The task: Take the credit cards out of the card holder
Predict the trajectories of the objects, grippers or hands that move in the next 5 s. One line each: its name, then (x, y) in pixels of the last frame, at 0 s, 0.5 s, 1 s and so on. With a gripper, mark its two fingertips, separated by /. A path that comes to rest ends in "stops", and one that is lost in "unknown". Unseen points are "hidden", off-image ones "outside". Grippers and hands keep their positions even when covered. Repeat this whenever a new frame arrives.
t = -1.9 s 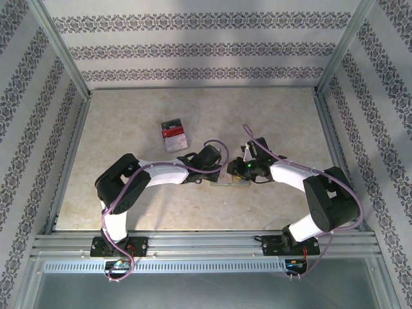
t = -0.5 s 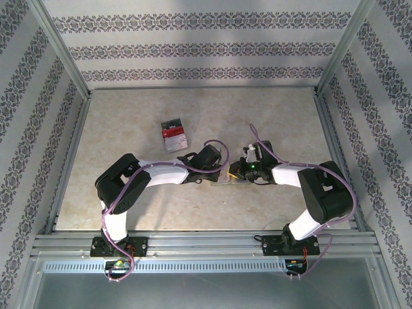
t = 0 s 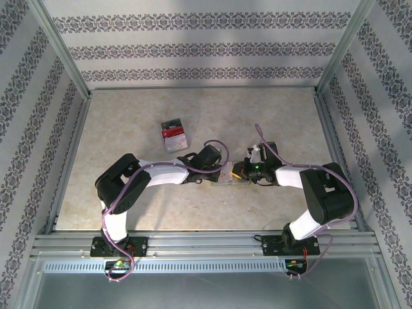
pink floral credit card: (227, 172) (230, 171) (236, 170) (242, 164) (239, 158) (231, 161) (223, 162) (219, 149) (215, 136) (215, 131) (216, 136)
robot's left gripper: (217, 171)/(217, 171) (216, 171)/(216, 171) (215, 171)/(215, 171) (211, 167)/(217, 169) (215, 147)/(226, 155) (219, 149)/(224, 159) (221, 162)/(221, 162) (215, 155)/(215, 155) (212, 136)/(212, 136) (212, 133)/(212, 133) (212, 132)/(213, 136)
robot's right gripper: (232, 171)/(232, 171) (234, 171)/(234, 171) (241, 170)/(241, 170) (247, 164)/(247, 164) (244, 158)/(244, 158) (231, 161)/(231, 161) (228, 161)/(228, 161) (230, 157)/(235, 153) (223, 151)/(227, 146) (213, 141)/(215, 137) (216, 140)/(216, 140)

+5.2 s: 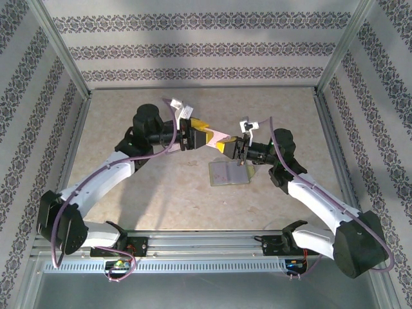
pink floral credit card: (217, 138) (213, 148) (207, 153) (197, 149) (186, 146) (181, 144) (179, 143) stops
robot's left gripper: (209, 127)/(213, 134) (205, 135)/(209, 144) (207, 144)/(209, 151) (208, 151)/(208, 151) (192, 141)/(192, 141) (176, 132)/(176, 132) (176, 131)/(176, 131) (175, 137)/(175, 137) stops
robot's right gripper: (217, 144)/(217, 144) (216, 153)/(216, 153) (210, 157)/(210, 157) (209, 158)/(209, 158) (217, 154)/(222, 149) (232, 143)/(249, 141) (245, 139)/(265, 140) (245, 139)/(265, 141) (244, 140)/(263, 142) stops

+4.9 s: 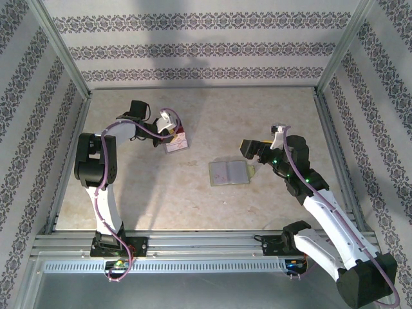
robot's left gripper: (177, 136)/(177, 136) (177, 138)/(178, 142) (173, 124)/(178, 135) (176, 125)/(193, 139) (154, 148)/(176, 148) (153, 145)/(174, 145) (153, 145)/(175, 145) (155, 145)/(177, 145) (172, 145)/(194, 149) (181, 151)/(199, 155) (197, 169)/(205, 171)
robot's right gripper: (243, 142)/(262, 143) (244, 142)/(262, 143) (236, 149)/(257, 150) (219, 167)/(236, 164) (213, 177)/(229, 172) (215, 177)/(227, 173) (218, 174)/(229, 170) (228, 170)/(239, 168) (242, 171)/(250, 170) (245, 168)/(252, 168) (228, 166)/(234, 168)

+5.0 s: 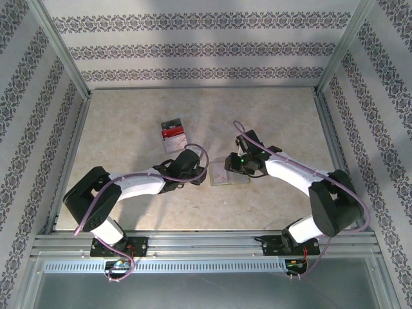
pink floral credit card: (220, 173) (220, 173) (219, 172) (219, 172) (218, 171) (218, 171) (219, 171) (223, 170) (226, 169) (227, 169) (230, 169)
robot's left gripper: (197, 170)/(205, 172) (205, 172)/(211, 173) (208, 173)/(213, 175) stops
robot's right gripper: (228, 167)/(233, 168) (223, 170)/(228, 171) (222, 172)/(227, 173) (221, 171)/(225, 172) (220, 170)/(224, 172) (217, 169)/(220, 172) (220, 168)/(223, 170) (225, 165)/(228, 168) (228, 165)/(229, 167) (230, 167)/(231, 168) (234, 168)/(235, 168)

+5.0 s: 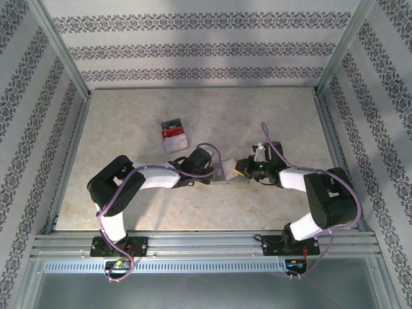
pink floral credit card: (230, 169) (234, 167) (233, 168) (228, 170) (225, 165) (223, 154) (223, 151) (223, 151) (215, 162) (212, 168) (210, 170)
robot's left gripper: (210, 172)/(211, 172) (200, 163)/(217, 169) (210, 150)/(226, 163) (218, 161)/(223, 169) (222, 168)/(222, 168) (219, 154)/(219, 154) (219, 150)/(219, 150) (212, 140)/(215, 150) (209, 139)/(213, 151) (211, 160)/(212, 168) (213, 164)/(213, 168)
robot's right gripper: (234, 168)/(234, 168) (239, 167)/(239, 167) (237, 162)/(237, 162) (228, 167)/(228, 167) (226, 167)/(228, 165) (226, 163)/(229, 158) (223, 161)/(223, 161) (224, 164)/(224, 164) (220, 174)/(220, 174) (218, 178)/(218, 178) (216, 180)/(216, 180)

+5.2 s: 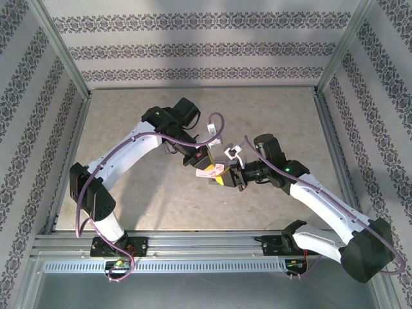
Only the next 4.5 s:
pink floral credit card: (210, 171) (199, 164) (185, 143) (181, 142) (177, 141) stops
robot's left gripper: (213, 168)/(213, 168) (202, 162)/(202, 162) (188, 139)/(188, 139) (183, 133)/(183, 133) (179, 135)/(179, 135) (176, 134)/(176, 134) (176, 136)/(176, 136) (175, 133)/(176, 137) (175, 131)/(179, 140) (173, 127)/(188, 140)
robot's right gripper: (216, 180)/(216, 180) (220, 174)/(229, 163) (230, 161)/(246, 153) (239, 154)/(258, 150) (240, 152)/(259, 150) (240, 152)/(259, 150) (240, 152)/(260, 150) (238, 153)/(257, 152) (234, 158)/(253, 156) (220, 171)/(238, 165)

